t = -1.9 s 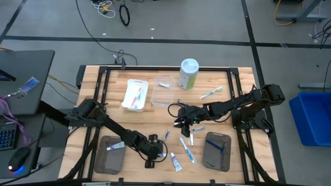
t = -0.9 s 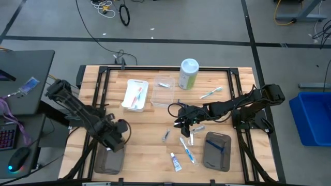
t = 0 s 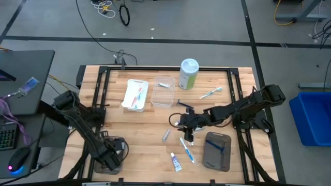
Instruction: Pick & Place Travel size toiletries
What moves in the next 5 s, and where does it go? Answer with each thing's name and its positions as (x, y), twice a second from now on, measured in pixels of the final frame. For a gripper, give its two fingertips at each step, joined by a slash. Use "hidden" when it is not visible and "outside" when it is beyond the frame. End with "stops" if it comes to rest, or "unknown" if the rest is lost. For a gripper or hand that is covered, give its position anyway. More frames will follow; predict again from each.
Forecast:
robot's left gripper: (105, 147)/(105, 152) (119, 145)/(119, 150) (136, 128)/(138, 133) (142, 108)/(142, 113) (161, 113)/(162, 117) (165, 130)/(166, 134) (169, 132)/(170, 136) (172, 134)/(169, 140) (176, 136)/(171, 142) (167, 137)/(167, 137) (156, 114)/(156, 115)
robot's right gripper: (178, 129)/(178, 125) (180, 119)/(182, 113) (185, 111)/(189, 105) (181, 107)/(184, 100) (181, 106)/(183, 100) (181, 106)/(183, 100) (181, 107)/(184, 101) stops

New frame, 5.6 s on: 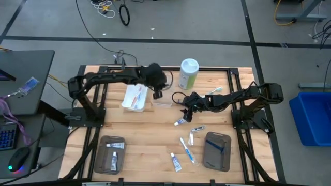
dark blue razor: (185, 105) (185, 105) (185, 105) (185, 105) (185, 105) (185, 105) (186, 104) (186, 104) (186, 103) (192, 115) hidden
robot's left gripper: (165, 85)/(165, 86) (162, 89)/(162, 91) (160, 89)/(161, 92) (154, 89)/(155, 93) (140, 89)/(140, 93) (142, 90)/(142, 94) (142, 90)/(142, 94) (142, 90)/(142, 94) (142, 90)/(142, 94) (142, 90)/(142, 95) (141, 87)/(142, 91)
robot's right gripper: (181, 110)/(183, 105) (180, 110)/(182, 104) (179, 109)/(181, 103) (180, 110)/(182, 104) (183, 111)/(185, 106) (182, 110)/(185, 105) (185, 104)/(187, 98) (186, 107)/(187, 101) (186, 106)/(186, 105) (193, 115)/(193, 115) (210, 141)/(210, 141)

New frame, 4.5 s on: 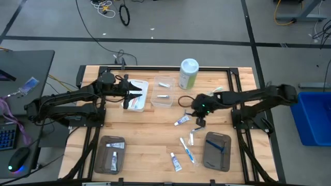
dark blue razor: (192, 115) hidden hidden hidden (213, 151) stops
small toothpaste tube: (182, 120) (182, 120) (182, 120) (182, 120) (182, 120) (182, 120) (182, 120) (180, 120) (177, 120) (169, 116) (166, 113)
robot's left gripper: (142, 90)/(142, 95) (141, 87)/(142, 91) (141, 86)/(142, 89) (141, 86)/(142, 89) (141, 85)/(142, 89) (141, 85)/(142, 89) (141, 85)/(142, 89) (141, 85)/(142, 89) (142, 91)/(143, 94) (148, 102)/(148, 106) (157, 111)/(157, 116)
robot's right gripper: (193, 115)/(193, 115) (210, 141)/(210, 141) (218, 152)/(217, 151) (214, 150)/(213, 147) (199, 145)/(199, 141) (188, 115)/(189, 111) (181, 121)/(181, 115) (183, 125)/(183, 117) (183, 123)/(183, 119) (170, 116)/(170, 113) (166, 113)/(166, 110)

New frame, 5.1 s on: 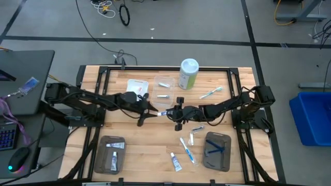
small toothpaste tube: (165, 113) (165, 110) (165, 109) (158, 110) (138, 121) (124, 135) hidden hidden (110, 156) stops
robot's left gripper: (158, 112)/(158, 116) (160, 108)/(160, 112) (160, 110)/(160, 111) (152, 107)/(152, 109) (134, 119)/(133, 121) (112, 140)/(112, 142) (102, 153)/(102, 156) (108, 154)/(107, 160) (137, 141)/(135, 147) (147, 128)/(145, 134) (151, 123)/(150, 129)
robot's right gripper: (166, 113)/(166, 110) (166, 111)/(166, 108) (166, 112)/(166, 107) (166, 111)/(167, 104) (166, 111)/(168, 103) (166, 110)/(168, 101) (165, 112)/(167, 105) (164, 118)/(166, 111) (163, 119)/(164, 112) (165, 133)/(166, 126) (177, 147)/(179, 141)

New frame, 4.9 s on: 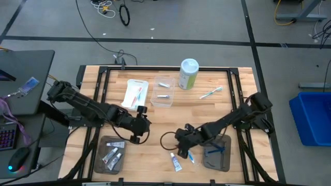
blue and white wrapped toothbrush: (187, 150) (187, 150) (182, 140) (178, 130) (174, 116) (167, 108) hidden hidden (140, 105) (135, 98) (135, 97)
robot's left gripper: (151, 124)/(150, 130) (152, 119)/(151, 125) (152, 118)/(151, 124) (152, 119)/(151, 125) (153, 119)/(152, 122) (163, 109)/(164, 113) (168, 109)/(168, 115) (168, 108)/(168, 109) (158, 105)/(158, 106) (134, 90)/(134, 91) (130, 94)/(131, 96)
robot's right gripper: (176, 146)/(178, 140) (181, 143)/(183, 138) (183, 144)/(185, 139) (178, 141)/(179, 139) (166, 112)/(167, 111) (159, 103)/(160, 101) (154, 99)/(155, 98) (155, 103)/(156, 101) (166, 110)/(169, 104) stops

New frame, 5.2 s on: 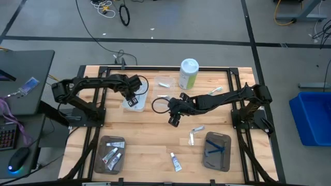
silver nail clipper: (198, 129) (198, 129) (198, 129) hidden hidden hidden hidden hidden (165, 114) stops
robot's left gripper: (130, 94)/(132, 97) (136, 91)/(137, 94) (149, 93)/(149, 95) (158, 106)/(158, 108) (161, 109)/(161, 111) (160, 106)/(160, 109) (160, 106)/(160, 109) (167, 112)/(166, 117) (167, 111)/(166, 118) (166, 113)/(166, 115) (165, 104)/(165, 105)
robot's right gripper: (169, 112)/(172, 107) (179, 111)/(182, 105) (189, 129)/(190, 122) (198, 130)/(199, 123) (200, 130)/(200, 125) (196, 129)/(196, 128) (175, 124)/(175, 123) (172, 119)/(172, 117) (168, 117)/(168, 116) (167, 116)/(168, 114) (172, 114)/(173, 109)

